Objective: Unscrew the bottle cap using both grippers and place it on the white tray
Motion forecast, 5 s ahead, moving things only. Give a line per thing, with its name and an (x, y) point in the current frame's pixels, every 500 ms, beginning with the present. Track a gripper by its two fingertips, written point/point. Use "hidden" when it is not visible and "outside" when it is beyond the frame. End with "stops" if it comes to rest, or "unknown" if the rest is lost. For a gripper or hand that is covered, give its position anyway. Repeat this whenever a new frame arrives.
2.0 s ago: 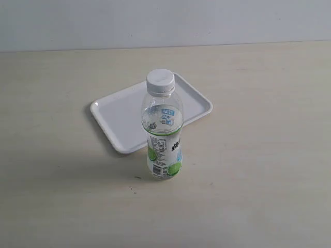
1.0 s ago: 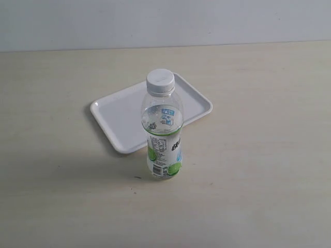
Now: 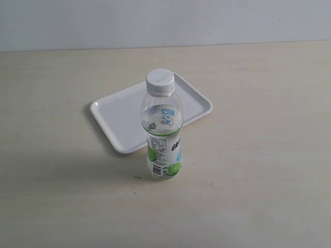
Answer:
clear plastic bottle with lime label: (163, 129) (163, 129) (163, 129) (163, 129) (163, 129) (164, 129) (167, 129) stops
white bottle cap: (160, 81) (160, 81) (160, 81) (160, 81) (160, 81) (162, 81) (168, 82) (171, 82) (172, 83) (176, 83) (177, 83)
robot's left gripper: outside (93, 119)/(93, 119) (112, 141)/(121, 165) (129, 135)/(140, 177) (160, 131)/(174, 173) (177, 130)/(192, 172) (180, 129)/(191, 157) (181, 127)/(192, 153) (182, 128)/(192, 153) (180, 129)/(190, 156) (180, 130)/(190, 156)

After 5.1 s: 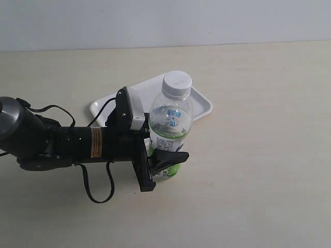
robot's right gripper: outside (282, 44)/(283, 44) (176, 39)/(180, 38) (164, 76)/(198, 66) (165, 86)/(198, 75) (163, 91)/(194, 80) (165, 89)/(191, 80) (170, 88)/(192, 80) (173, 89)/(192, 77) (176, 91)/(189, 74) (181, 95)/(181, 72)

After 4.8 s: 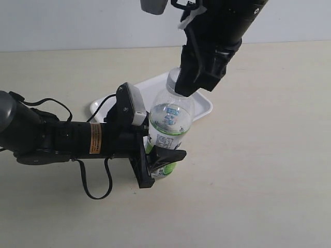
robot's right gripper: (180, 93)/(185, 72) (183, 96)/(179, 72) (189, 96)/(172, 72) (196, 91)/(171, 71) (194, 103)/(165, 63) (174, 100)/(178, 63) (159, 91)/(194, 75) (162, 90)/(195, 77) (168, 86)/(190, 77) (178, 91)/(185, 71) (187, 91)/(174, 66)

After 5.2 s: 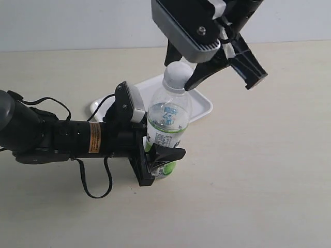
clear plastic bottle with lime label: (168, 125) (168, 124) (166, 123) (161, 124) (161, 126) (162, 128) (162, 129) (162, 129) (162, 129) (162, 128) (163, 125)
white bottle cap: (178, 75) (186, 32) (191, 4) hidden (188, 49) (176, 63) (165, 77) hidden hidden hidden hidden
robot's left gripper: (177, 130)/(187, 155) (177, 130)/(187, 155) (171, 126)/(183, 150) (170, 126)/(182, 151) (172, 127)/(183, 154) (174, 129)/(184, 157) (174, 129)/(184, 157) (174, 129)/(184, 157) (174, 129)/(184, 157) (174, 129)/(184, 157) (168, 121)/(181, 145)
robot's right gripper: (188, 89)/(169, 65) (193, 65)/(166, 39) (204, 3)/outside outside (180, 38)/(196, 34) (158, 74)/(173, 71) (159, 87)/(173, 84) (159, 94)/(172, 91) (159, 96)/(172, 92) (158, 99)/(176, 92) (176, 94)/(197, 83)

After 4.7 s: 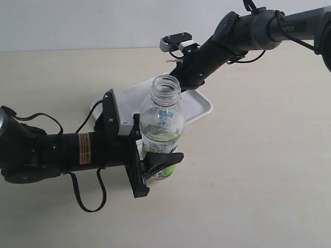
robot's left gripper: (174, 128)/(184, 155) (173, 124)/(184, 149) (177, 125)/(188, 151) (171, 121)/(188, 159) (141, 125)/(159, 166) (127, 146)/(129, 152) (94, 117)/(94, 117) (66, 88)/(66, 88) (66, 89)/(66, 89) outside outside
robot's right gripper: (159, 101)/(179, 93) (188, 92)/(209, 82) (191, 87)/(213, 77) (191, 88)/(214, 77) (195, 65)/(221, 54) (217, 55)/(220, 55) (252, 45)/(252, 45) (275, 55)/(275, 55) stops

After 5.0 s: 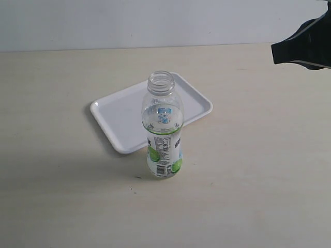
robot's right gripper: (275, 54)/(275, 54) (275, 54)/(275, 54) (275, 54)/(275, 54) (275, 54)/(275, 54) (276, 51)/(276, 51) outside outside outside outside outside outside

